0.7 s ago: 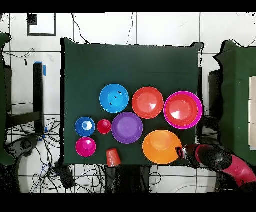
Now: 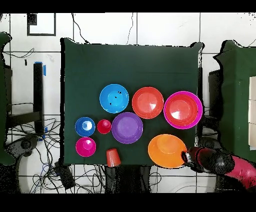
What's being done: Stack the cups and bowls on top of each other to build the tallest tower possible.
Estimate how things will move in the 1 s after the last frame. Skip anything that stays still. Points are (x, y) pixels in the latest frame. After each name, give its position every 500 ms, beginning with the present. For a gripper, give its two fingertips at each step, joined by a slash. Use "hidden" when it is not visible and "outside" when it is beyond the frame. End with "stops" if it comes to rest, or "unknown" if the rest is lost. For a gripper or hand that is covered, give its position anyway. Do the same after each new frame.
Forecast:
gripper: (184, 152)/(184, 152) (190, 154)/(190, 154) (189, 152)/(189, 152)

